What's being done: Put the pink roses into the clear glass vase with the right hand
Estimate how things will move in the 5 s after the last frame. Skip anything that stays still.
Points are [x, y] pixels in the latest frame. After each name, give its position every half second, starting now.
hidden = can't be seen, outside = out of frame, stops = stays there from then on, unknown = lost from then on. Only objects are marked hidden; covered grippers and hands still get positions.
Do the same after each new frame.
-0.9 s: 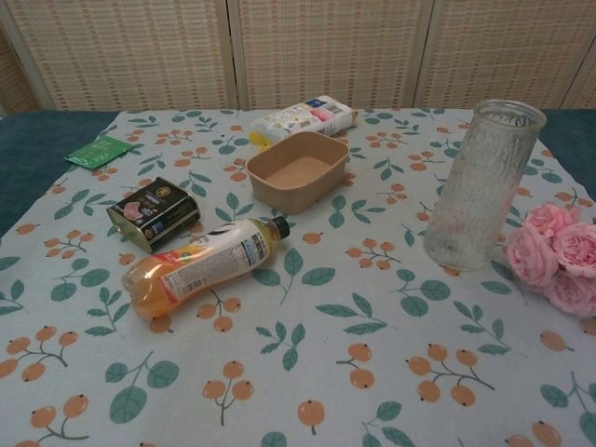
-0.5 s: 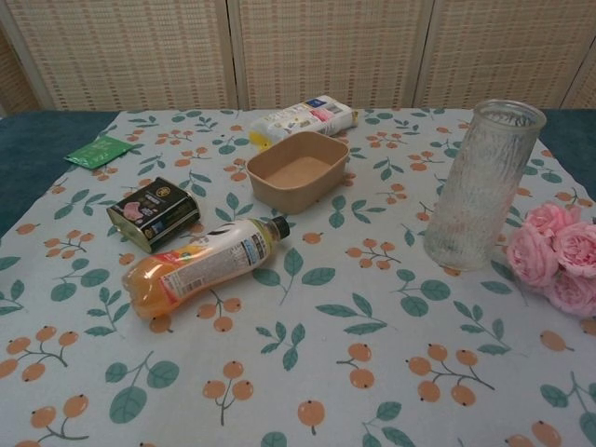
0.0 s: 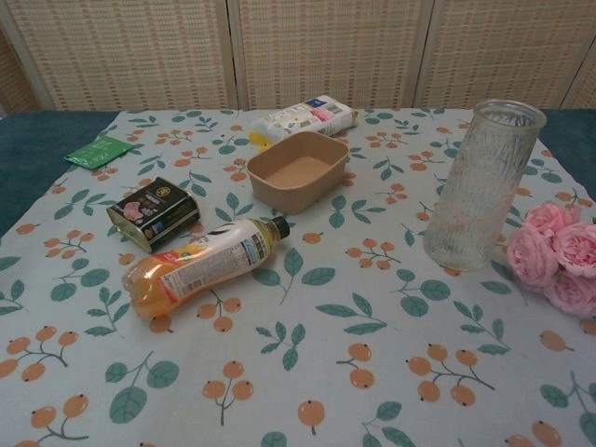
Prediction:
pink rose bouquet: [561, 257] [561, 258] [564, 239] [575, 175] [579, 56] [531, 31] [519, 16] [525, 18] [543, 28] [557, 31] [561, 42]

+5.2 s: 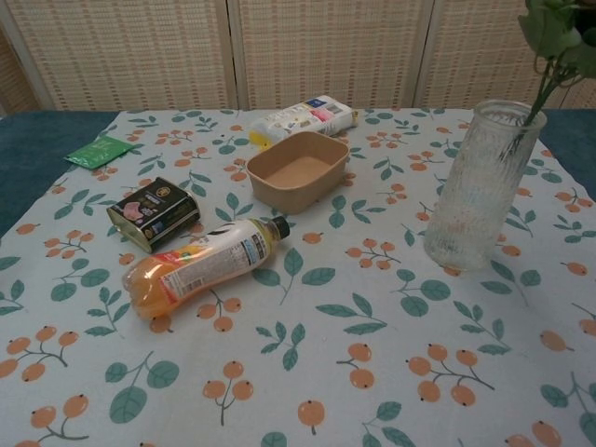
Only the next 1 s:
pink rose bouquet: [561, 48] [529, 52] [458, 52]

